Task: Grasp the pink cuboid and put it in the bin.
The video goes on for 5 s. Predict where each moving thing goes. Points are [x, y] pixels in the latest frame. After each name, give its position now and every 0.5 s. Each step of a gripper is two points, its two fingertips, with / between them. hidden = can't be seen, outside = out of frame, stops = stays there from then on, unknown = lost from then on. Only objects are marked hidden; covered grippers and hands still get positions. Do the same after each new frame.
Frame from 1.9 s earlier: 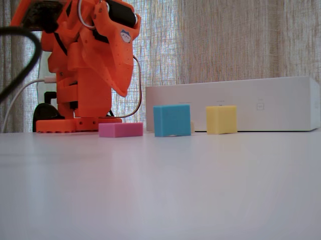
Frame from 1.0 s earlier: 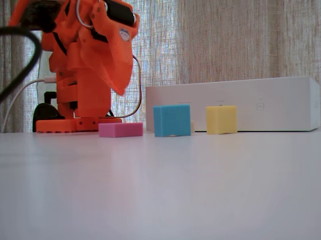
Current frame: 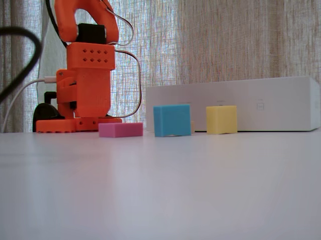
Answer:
pink cuboid: [121, 130] [121, 130] [121, 130] [121, 130] [121, 130] [112, 130] [125, 47] hidden [211, 85] hidden hidden
orange robot gripper: outside [83, 39]/[119, 10] [85, 116]/[129, 101] [90, 128]/[140, 115] [99, 135]/[138, 125] [102, 133]/[124, 130] [112, 50]/[138, 44] outside [195, 86]/[222, 79] outside [137, 24]/[139, 21]

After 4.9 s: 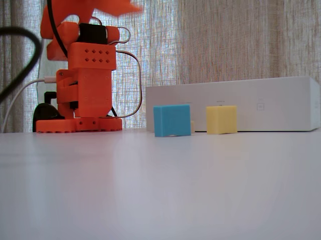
orange robot gripper: [139, 11]/[142, 9] [126, 72]/[129, 71] [121, 96]/[123, 95] stops

